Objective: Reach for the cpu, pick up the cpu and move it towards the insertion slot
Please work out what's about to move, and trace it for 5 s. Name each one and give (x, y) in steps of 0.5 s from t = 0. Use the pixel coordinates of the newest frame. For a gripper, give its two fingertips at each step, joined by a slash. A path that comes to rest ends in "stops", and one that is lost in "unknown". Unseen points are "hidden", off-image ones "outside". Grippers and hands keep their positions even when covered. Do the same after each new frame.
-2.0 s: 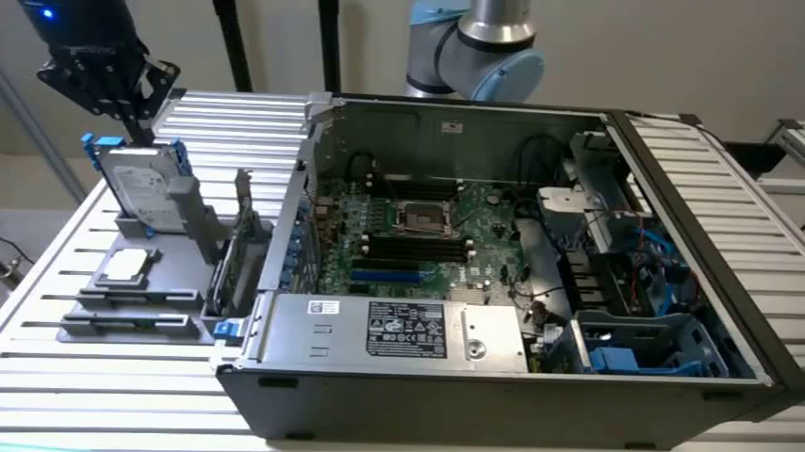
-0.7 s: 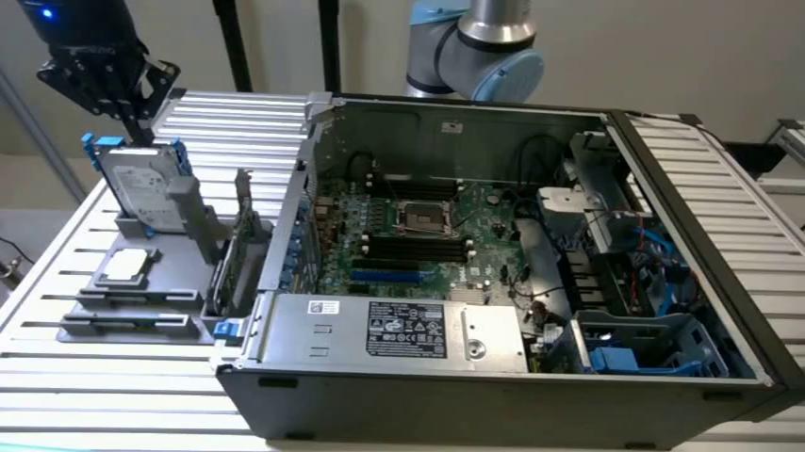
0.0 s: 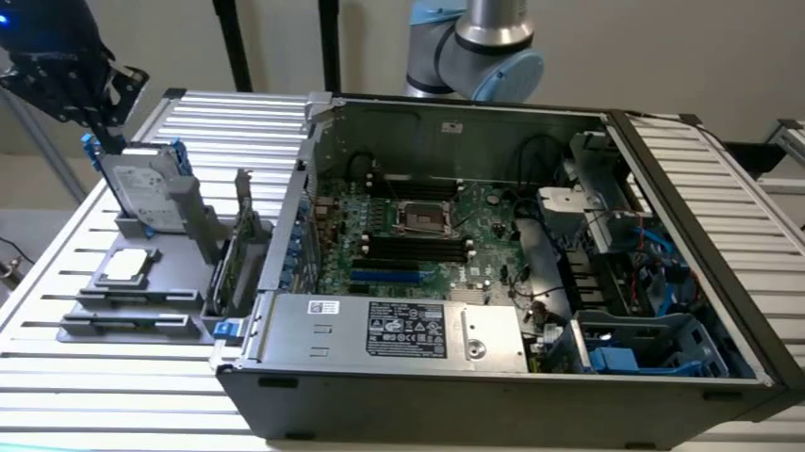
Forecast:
black two-finger gripper: (109, 151)/(118, 149) (90, 155)/(99, 154) (75, 159)/(85, 158) (66, 160)/(81, 159) (58, 162)/(77, 161) (52, 161)/(82, 161) (46, 160)/(88, 161) (40, 159)/(93, 161) (46, 166)/(97, 168) (51, 173)/(100, 176) (56, 181)/(103, 182)

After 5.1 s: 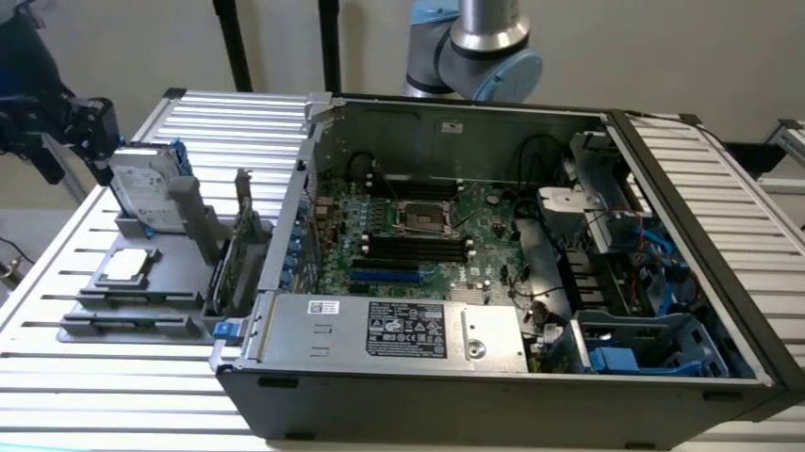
black two-finger gripper: (57, 182)/(103, 183) (60, 189)/(105, 191) (62, 197)/(108, 199) (64, 204)/(109, 207) (66, 213)/(112, 215) (69, 221)/(114, 223) (72, 228)/(116, 229) (75, 234)/(119, 236) (79, 240)/(121, 241) (83, 244)/(124, 245) (86, 249)/(127, 250)

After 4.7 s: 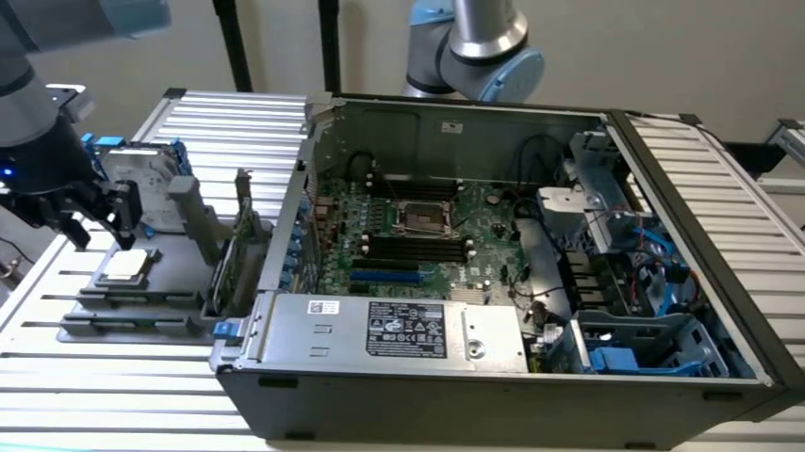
black two-finger gripper: (84, 246)/(126, 247) (88, 250)/(129, 252) (91, 254)/(132, 256) (95, 258)/(135, 259) (98, 262)/(139, 263) (100, 264)/(142, 265) stops

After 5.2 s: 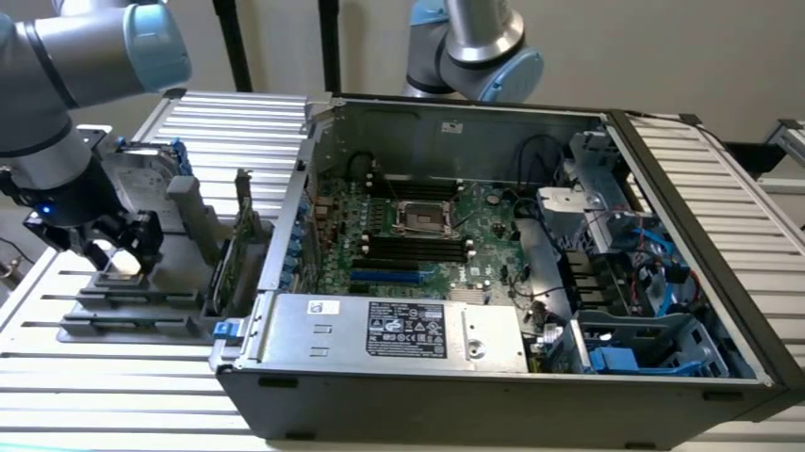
square silver CPU: (126, 264) (126, 264) (124, 261) (119, 254) (115, 248) (110, 241) (106, 234) (99, 221) (91, 208) (83, 194) (83, 179)
black two-finger gripper: (103, 269)/(146, 270) (106, 269)/(145, 271) (106, 267)/(143, 269) (102, 261)/(139, 262) (97, 255)/(135, 256) (93, 249)/(130, 250) (88, 241)/(126, 242) (79, 229)/(119, 230) (70, 216)/(112, 217) (61, 201)/(105, 203) (59, 185)/(105, 188)

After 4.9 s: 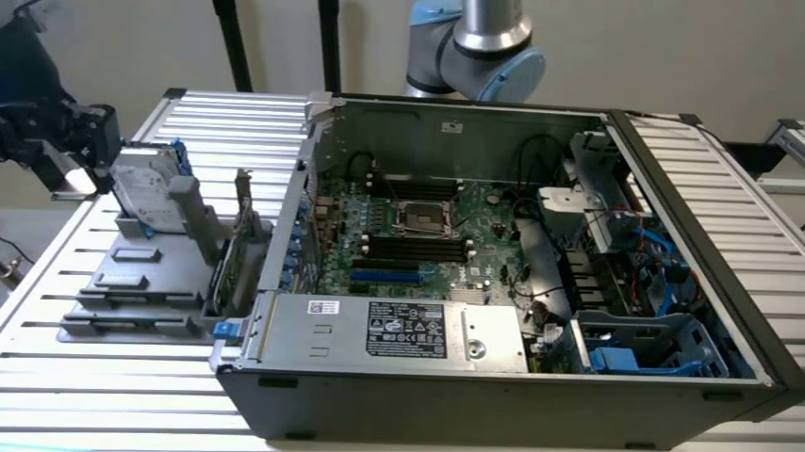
square silver CPU: (82, 182) (89, 164) (100, 148) (112, 131) (131, 124) (151, 118) (173, 116) (196, 115) (219, 114) (240, 113) (262, 112)
black two-finger gripper: (58, 188)/(103, 191) (64, 172)/(113, 175) (75, 155)/(125, 157) (85, 137)/(137, 139) (105, 130)/(157, 133) (125, 123)/(177, 127) (147, 121)/(200, 126) (170, 120)/(222, 125) (192, 119)/(244, 123) (214, 118)/(266, 122) (236, 117)/(287, 121)

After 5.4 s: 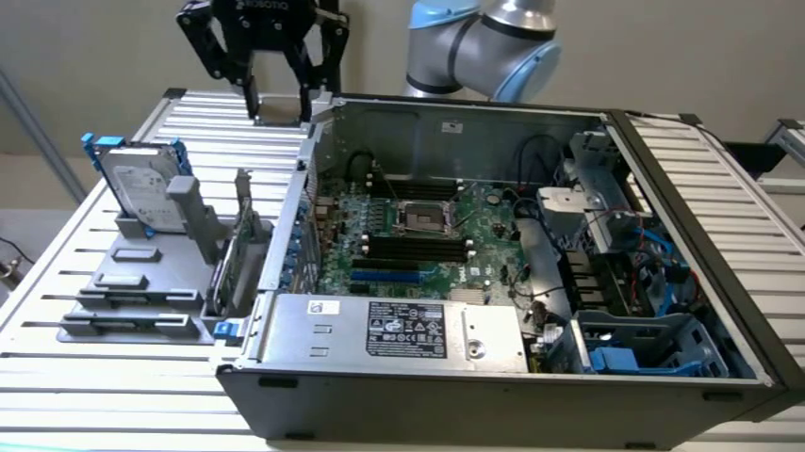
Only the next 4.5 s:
square silver CPU: (279, 110) (301, 109) (320, 107) (337, 103) (355, 99) (373, 98) (391, 96) (409, 96) (427, 100) (441, 104)
black two-finger gripper: (254, 117)/(304, 121) (274, 115)/(324, 119) (294, 113)/(343, 117) (313, 110)/(361, 114) (331, 106)/(378, 110) (349, 105)/(396, 108) (368, 104)/(414, 107) (387, 103)/(431, 106) (406, 107)/(450, 109) (420, 110)/(464, 113)

